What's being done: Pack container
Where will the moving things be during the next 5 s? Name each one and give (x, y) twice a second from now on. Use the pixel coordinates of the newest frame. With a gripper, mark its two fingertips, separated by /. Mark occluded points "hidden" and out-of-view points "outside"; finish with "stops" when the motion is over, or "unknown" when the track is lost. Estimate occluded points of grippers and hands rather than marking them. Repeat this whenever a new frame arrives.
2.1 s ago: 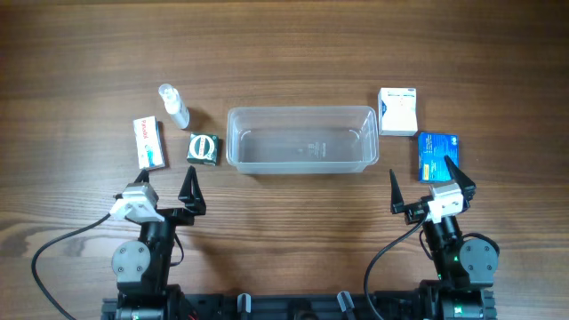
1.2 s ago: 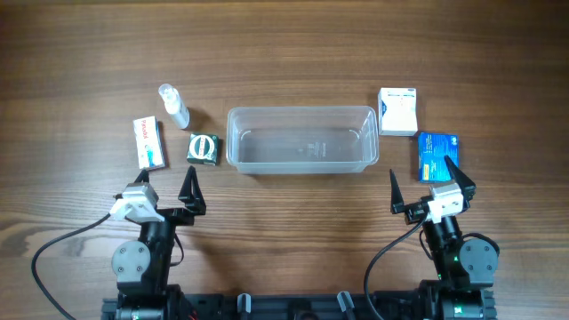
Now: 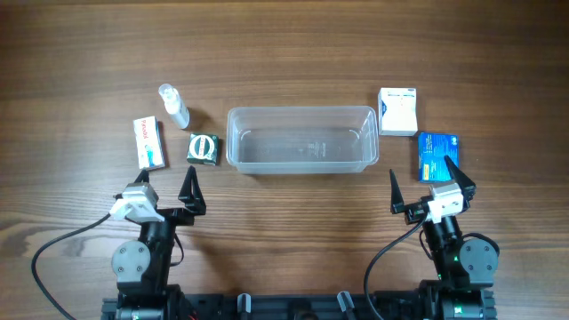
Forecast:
white Hansaplast box: (397, 112) (397, 112) (397, 112) (397, 112) (397, 112) (397, 111) (398, 110) (407, 94) (390, 95) (337, 128) (338, 138)
robot's right gripper: (394, 170)/(444, 157) (394, 170)/(444, 157) (399, 159)/(450, 147) (394, 64)/(438, 56) (385, 115)/(424, 115) (382, 126)/(421, 123) (382, 120)/(421, 119) (384, 116)/(413, 115) (378, 93)/(414, 92) (321, 131)/(356, 130) (326, 136)/(361, 135)

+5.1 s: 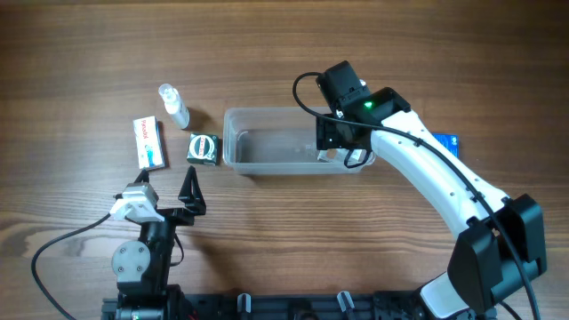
blue box: (438, 158) (438, 158) (438, 158) (438, 158) (438, 158) (438, 158) (438, 158) (435, 157) (414, 151) (330, 126) (307, 135)
robot's right gripper: (326, 136)/(361, 135) (346, 156)/(348, 156) (336, 160)/(337, 160) (347, 145)/(347, 145) (342, 133)/(343, 133) (435, 119)/(440, 120) (420, 150)/(463, 152) (413, 157)/(449, 158) (419, 139)/(448, 145) (315, 115)/(347, 115) (288, 140)/(317, 139)

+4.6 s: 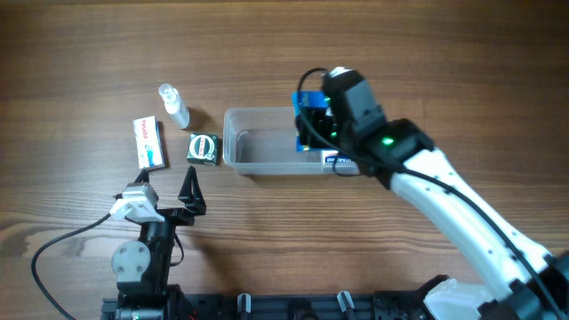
blue box: (314, 121) (305, 139) (302, 146) stops
robot's left gripper: (149, 171)/(192, 168) (149, 171)/(192, 168) (149, 171)/(192, 168) (149, 171)/(192, 168) (149, 171)/(192, 168) (149, 171)/(192, 168) (153, 165)/(197, 167) (152, 123)/(198, 118) (187, 138)/(223, 138) (189, 147)/(216, 148) (187, 147)/(219, 149)
robot's right gripper: (301, 120)/(332, 120) (289, 143)/(318, 142) (287, 142)/(322, 142) (310, 133)/(348, 128) (480, 95)/(534, 115) (435, 84)/(482, 81) stops

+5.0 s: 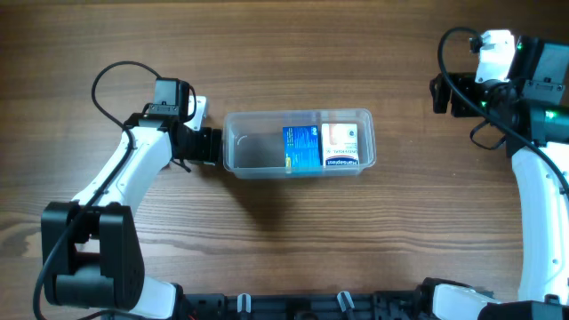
small dark green box: (203, 148) (200, 148) (197, 148) (259, 126) hidden hidden hidden (277, 149) stops
robot's left gripper: (187, 147)/(219, 149) (191, 150)/(220, 151) (187, 150)/(211, 151) (247, 127)/(273, 130) (265, 139)/(289, 140) (259, 138)/(283, 140) (260, 145)/(283, 145) (260, 147)/(292, 147) (205, 128)/(246, 121) (122, 146)/(163, 123) (122, 154)/(160, 132)

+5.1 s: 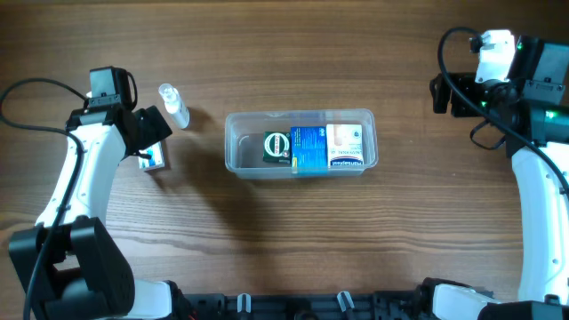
small white spray bottle: (174, 106) (174, 106) (174, 106) (174, 106) (174, 106) (174, 106) (175, 96) (175, 87) (231, 108) (246, 129) (245, 129)
robot's left gripper: (121, 153)/(160, 130) (131, 155)/(167, 135) (123, 146)/(161, 124) (150, 98)/(193, 91) (164, 105)/(198, 103) (169, 106)/(193, 104) (173, 105)/(188, 105) (178, 90)/(190, 90) (223, 112)/(235, 113) (243, 123)/(254, 124) (245, 123)/(255, 124)

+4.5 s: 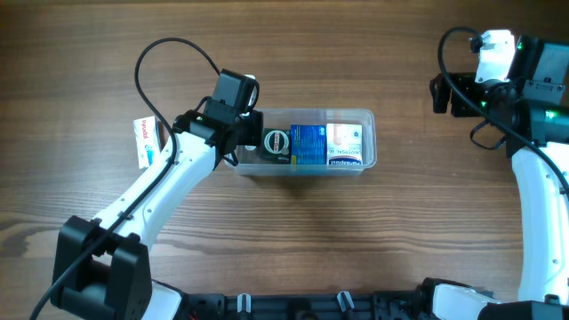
white Panadol box: (149, 143) (149, 143) (149, 143) (149, 143) (149, 143) (149, 143) (149, 143) (149, 143) (148, 136) (175, 112) (297, 124)
robot's left gripper: (243, 123)/(254, 124) (245, 123)/(255, 124) (234, 127)/(264, 130) (230, 117)/(257, 119) (172, 133)/(179, 131) (197, 136)/(198, 135) (128, 134)/(170, 125) (134, 144)/(173, 137) (149, 141)/(160, 138) (158, 91)/(170, 91) (320, 124)/(327, 133)

